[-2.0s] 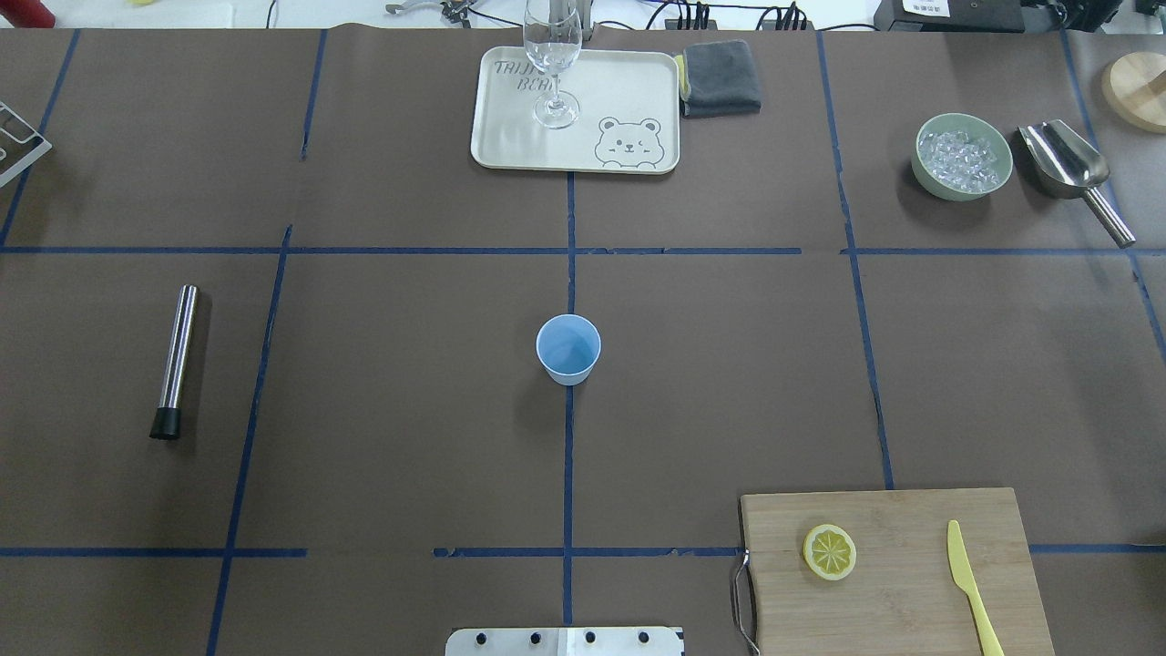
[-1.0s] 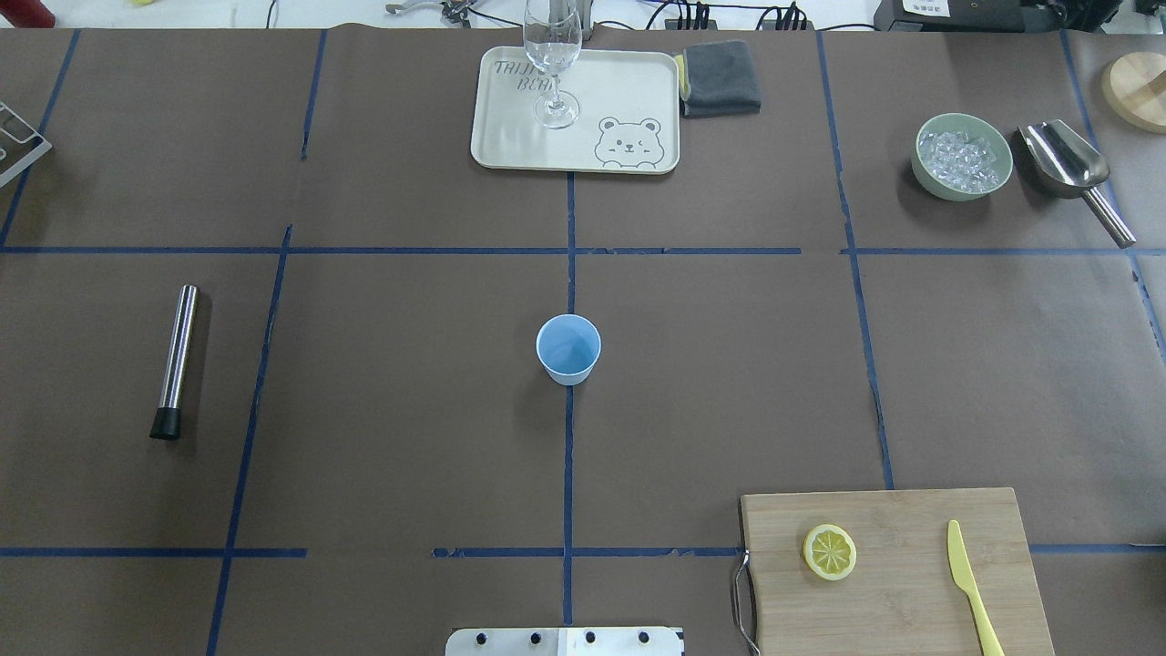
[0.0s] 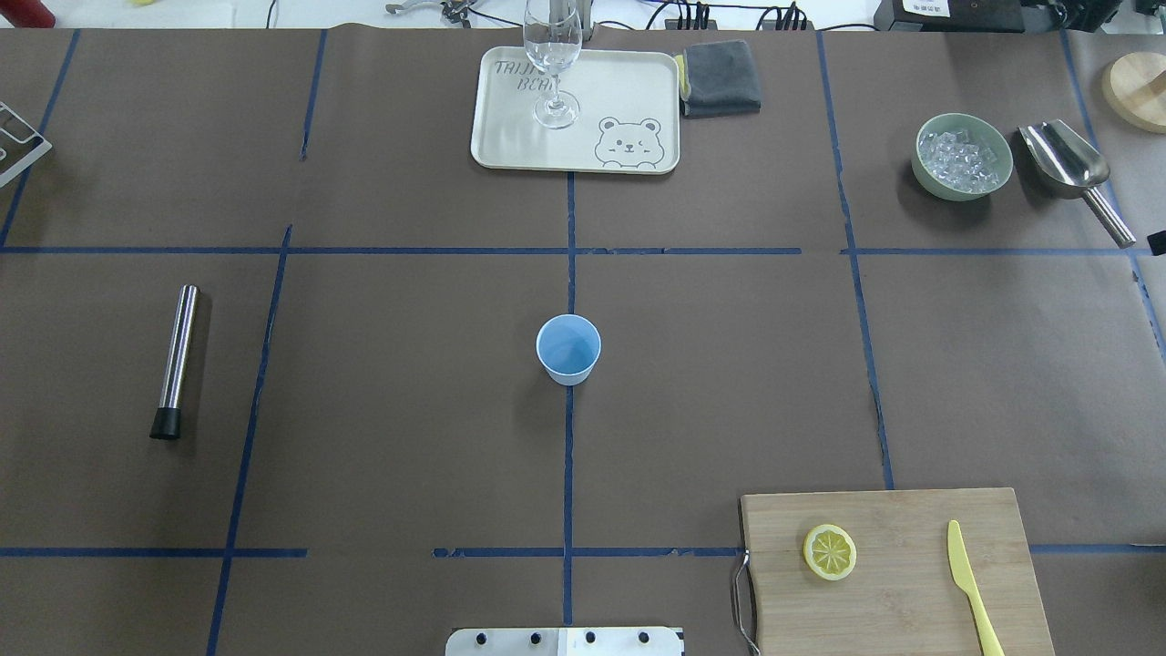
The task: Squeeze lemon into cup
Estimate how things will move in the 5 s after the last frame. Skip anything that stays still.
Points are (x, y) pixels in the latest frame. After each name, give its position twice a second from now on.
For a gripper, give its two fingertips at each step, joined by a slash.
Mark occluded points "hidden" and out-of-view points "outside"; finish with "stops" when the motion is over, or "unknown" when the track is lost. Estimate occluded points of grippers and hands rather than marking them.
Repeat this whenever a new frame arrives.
robot's right gripper: (1151, 248)/outside (978, 319)/(1049, 310) (841, 439)/(917, 435) (789, 535)/(864, 530) (787, 551)/(860, 545) (787, 554)/(860, 548) (790, 551)/(861, 545) (794, 549)/(857, 544) (794, 549)/(851, 544) (796, 547)/(846, 543) (785, 544)/(835, 540)

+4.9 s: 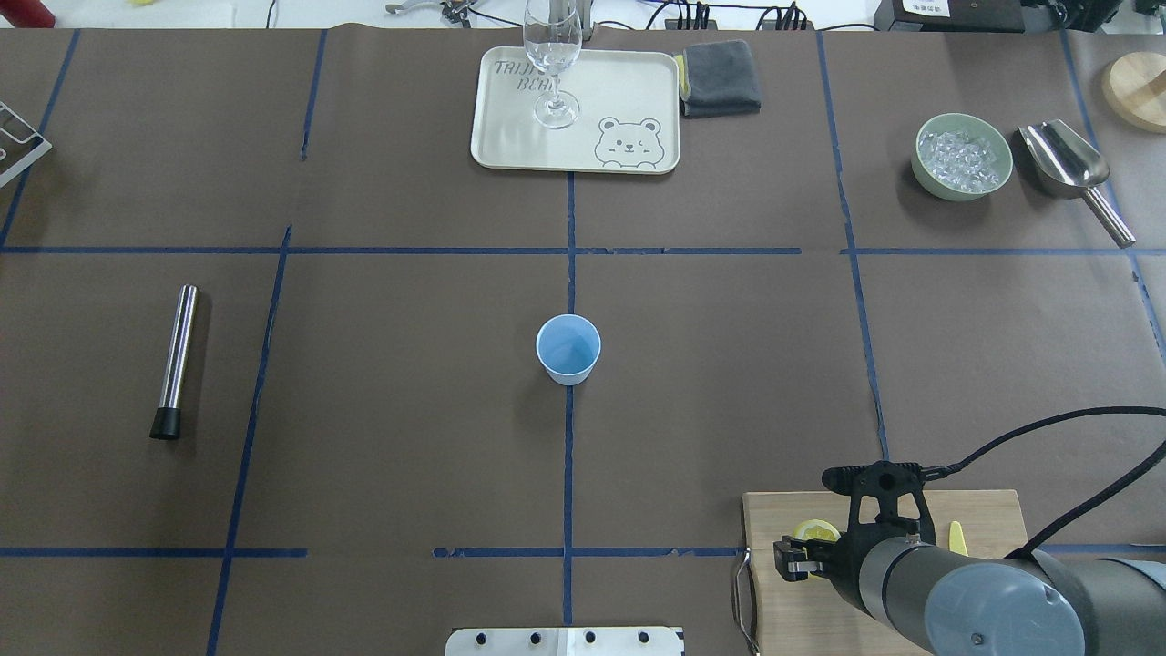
lemon half: (816, 545) (802, 529) (740, 479) (672, 425) (603, 370) (572, 346) (566, 347) stops
robot's right gripper: (786, 545)/(836, 541) (776, 528)/(826, 526) (730, 497)/(781, 497) (651, 426)/(704, 430) (577, 360)/(629, 366) (540, 331)/(589, 338) (543, 333)/(590, 339) (538, 335)/(593, 342) (531, 317)/(606, 324) (635, 236)/(712, 229) (883, 139)/(955, 117)

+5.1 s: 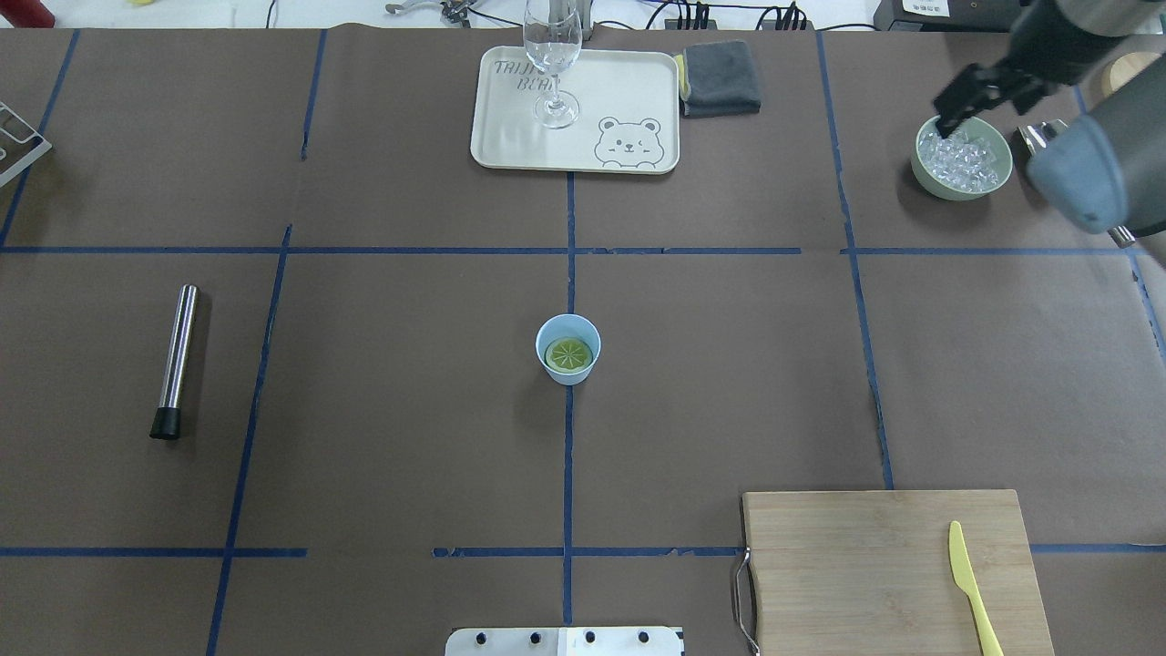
steel muddler with black tip: (177, 363) (177, 363) (177, 363) (177, 363) (177, 363) (179, 361) (182, 360) (218, 317) (318, 196) (376, 150) (469, 211)
robot's left gripper: outside outside/(14, 193) (57, 224)/(120, 237) (137, 289)/(188, 289) (173, 313)/(222, 313) (176, 314)/(219, 314) (191, 313)/(211, 313) (229, 268)/(248, 270) (332, 129)/(351, 133) (382, 81)/(397, 90) (473, 158)/(483, 177)
robot's right gripper: (931, 138)/(1003, 116) outside outside outside outside outside outside outside outside outside outside

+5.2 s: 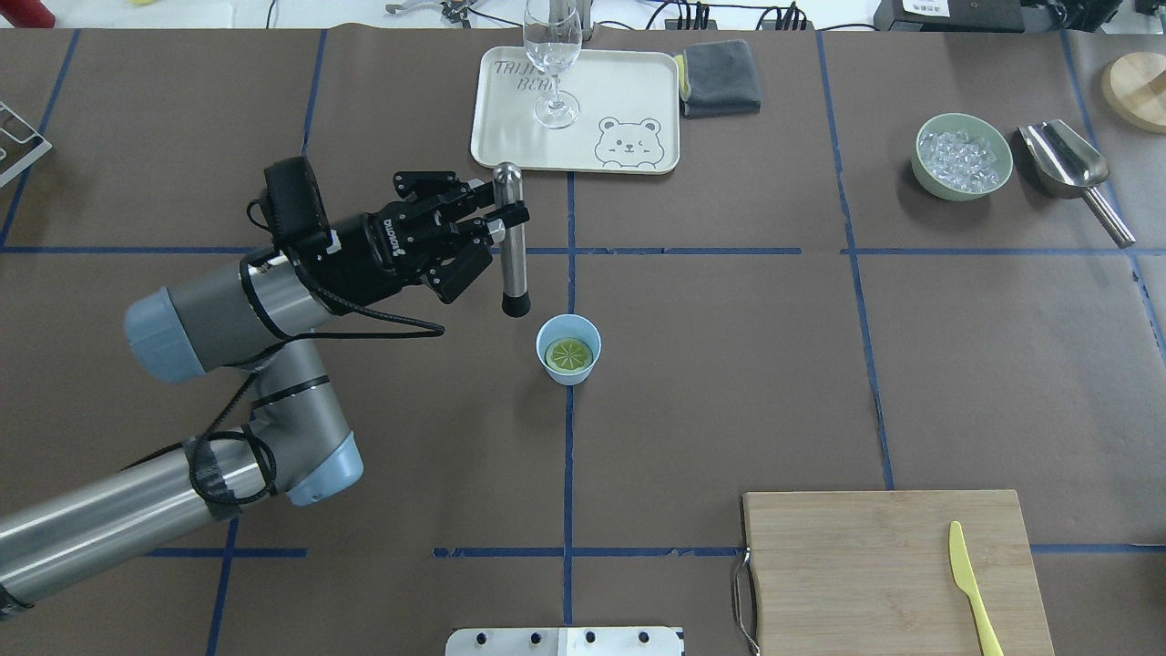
steel muddler with black tip: (512, 241) (569, 259) (583, 270) (577, 294) (572, 317) (558, 294) (541, 257) (525, 219) (459, 216) (344, 224) (226, 255)
robot's left gripper: (518, 185)/(529, 206) (574, 205)/(586, 228) (591, 224)/(603, 246) (583, 247)/(595, 269) (579, 276)/(591, 298) (580, 286)/(592, 307) (576, 241)/(590, 263) (539, 164)/(554, 184) (488, 159)/(504, 177) (380, 171)/(395, 187) (256, 177)/(275, 192)

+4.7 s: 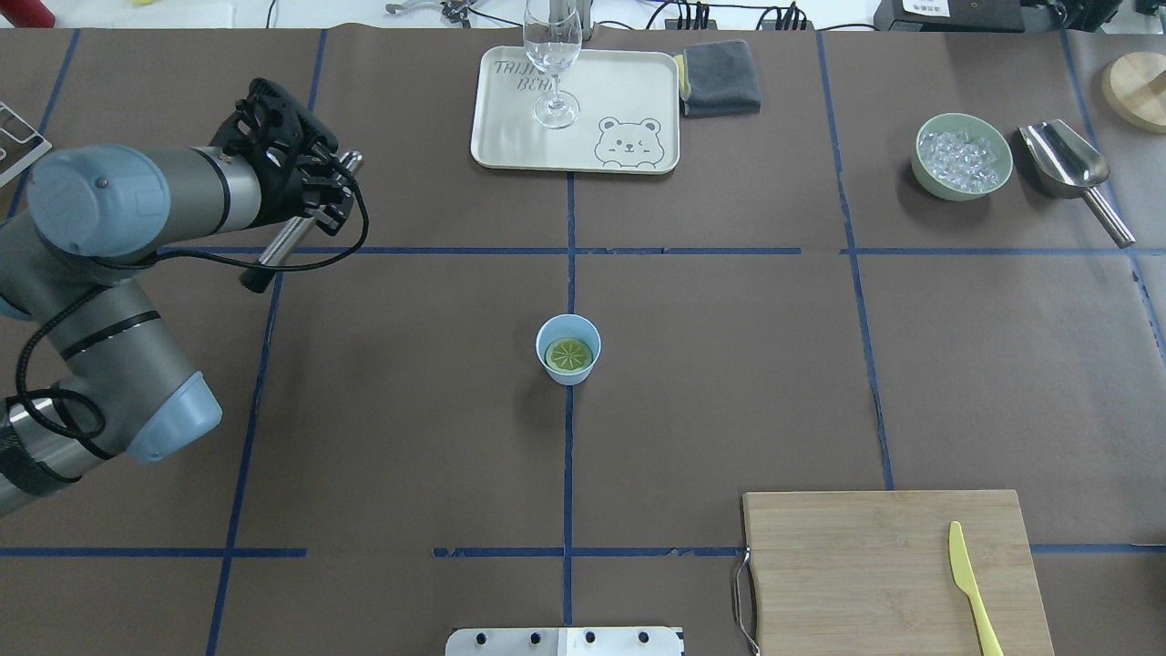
steel muddler with black tip: (299, 224) (191, 269) (169, 312) (169, 337) (180, 342) (189, 346) stops
robot's left gripper: (339, 170)/(355, 186) (219, 202)/(239, 215) (175, 268)/(197, 271) (170, 286)/(192, 288) (184, 287)/(206, 289) (188, 287)/(230, 292) (119, 239)/(190, 262) outside outside outside outside

